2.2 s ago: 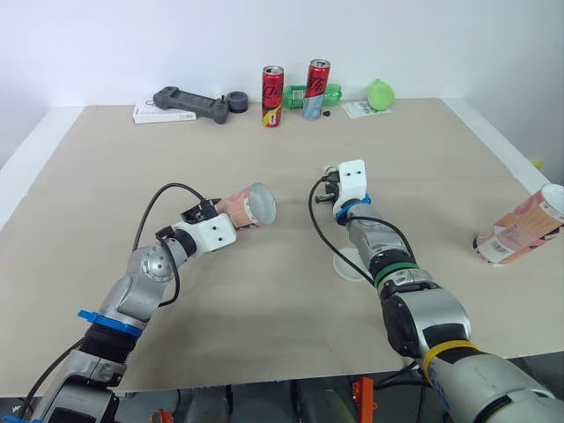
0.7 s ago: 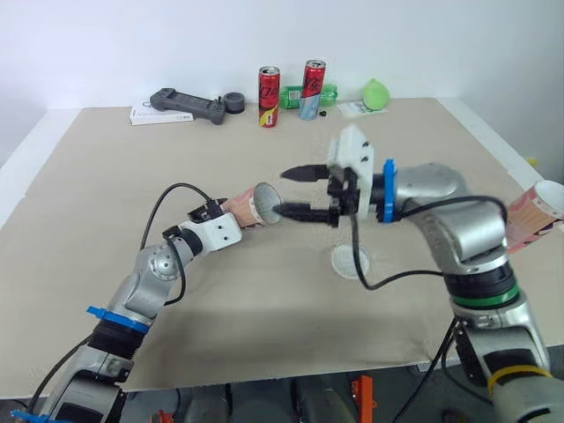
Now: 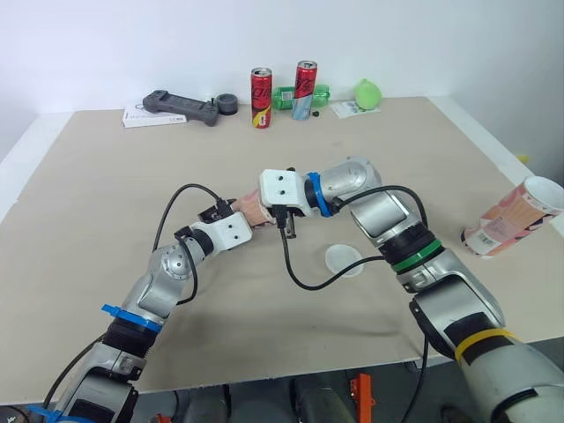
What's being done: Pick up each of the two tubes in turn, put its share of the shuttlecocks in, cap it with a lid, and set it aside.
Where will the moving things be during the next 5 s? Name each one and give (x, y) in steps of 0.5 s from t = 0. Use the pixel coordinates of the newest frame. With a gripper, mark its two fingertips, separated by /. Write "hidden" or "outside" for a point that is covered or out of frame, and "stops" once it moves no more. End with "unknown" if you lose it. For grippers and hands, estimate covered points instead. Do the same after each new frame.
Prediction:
pink patterned tube: (255, 208) (260, 208) (265, 191) (265, 209) (265, 221) stops
translucent white lid: (344, 260) (349, 263) (352, 263) (354, 263) (354, 263) (324, 222) (277, 171) (271, 188) (271, 196) stops
white shuttlecock: hidden hidden (276, 184) (270, 193) (266, 199) (267, 200) (268, 201) hidden hidden hidden hidden
left gripper: (237, 199)/(258, 226) (241, 199)/(263, 226) (246, 192)/(269, 214) (252, 213)/(281, 232) (256, 226)/(288, 244) stops
right gripper: (260, 212)/(262, 206) (256, 211)/(257, 205) (315, 200)/(323, 159) (331, 237)/(340, 207) (343, 257)/(349, 240) (316, 208)/(319, 202) (268, 154)/(270, 147) (260, 174)/(262, 167) (260, 184)/(262, 177) stops

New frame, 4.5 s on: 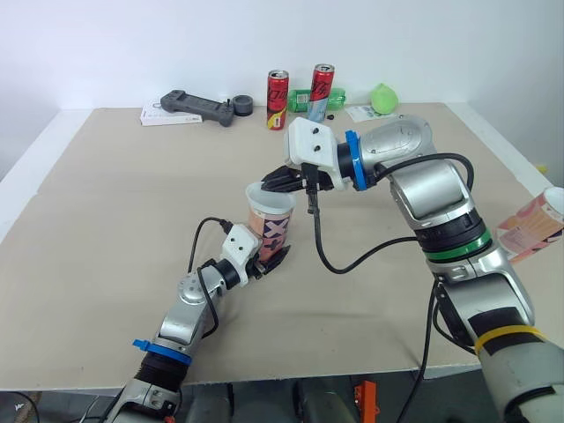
right gripper: (260, 188)/(262, 181) (261, 183)/(262, 176) (259, 179)/(260, 172) (259, 179)/(260, 172) (262, 183)/(263, 176) (261, 187)/(262, 180) (256, 184)/(257, 177) (256, 181)/(257, 174) (261, 184)/(262, 177) (262, 186)/(263, 179) (263, 192)/(265, 165)

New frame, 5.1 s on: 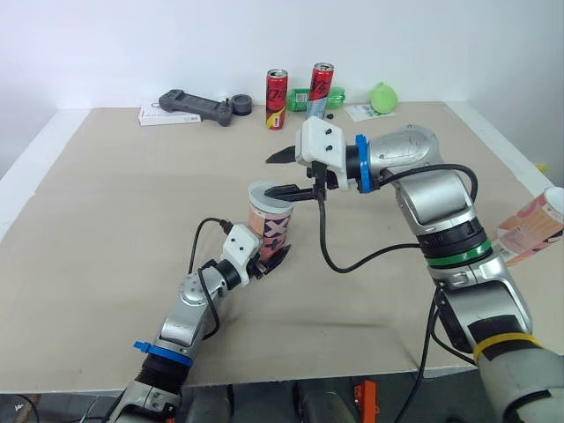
pink patterned tube: (269, 224) (268, 224) (268, 224) (269, 225) (270, 227) (270, 228) (270, 229) (270, 230) (269, 231) (236, 225) (247, 220)
translucent white lid: (271, 197) (270, 197) (270, 197) (271, 199) (271, 201) (271, 202) (271, 203) (271, 203) (269, 206) (231, 199) (246, 194)
left gripper: (258, 226)/(291, 244) (258, 226)/(291, 244) (258, 226)/(291, 244) (258, 228)/(291, 246) (258, 230)/(290, 247) (259, 231)/(291, 248) (260, 232)/(293, 249) (262, 232)/(295, 250) (256, 237)/(288, 258) (209, 236)/(236, 261) (187, 235)/(216, 260)
right gripper: (264, 194)/(265, 161) (260, 195)/(261, 174) (256, 196)/(256, 188) (263, 202)/(263, 196) (265, 206)/(265, 200) (264, 204)/(265, 195) (263, 202)/(265, 189) (262, 200)/(264, 183) (288, 241)/(304, 208) (261, 268)/(279, 238) (247, 255)/(265, 225)

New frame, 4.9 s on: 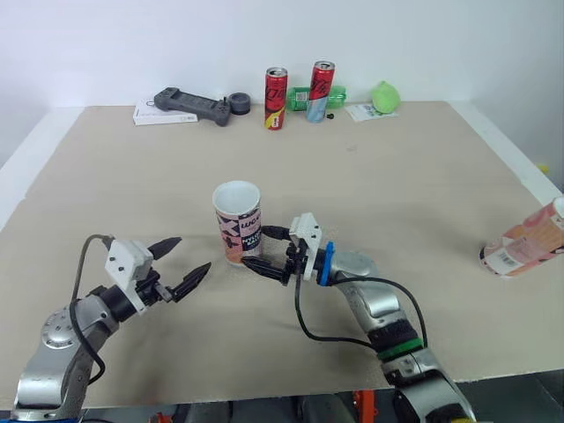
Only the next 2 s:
pink patterned tube: (238, 224) (283, 207) (329, 190) (414, 189) (467, 195)
translucent white lid: (236, 197) (288, 180) (339, 162) (431, 161) (489, 169)
left gripper: (182, 238)/(211, 263) (206, 224)/(236, 249) (230, 209)/(260, 236) (289, 201)/(316, 233) (320, 210)/(344, 245)
right gripper: (241, 260)/(257, 228) (271, 237)/(295, 213) (302, 214)/(332, 198) (379, 204)/(410, 198) (427, 205)/(456, 203)

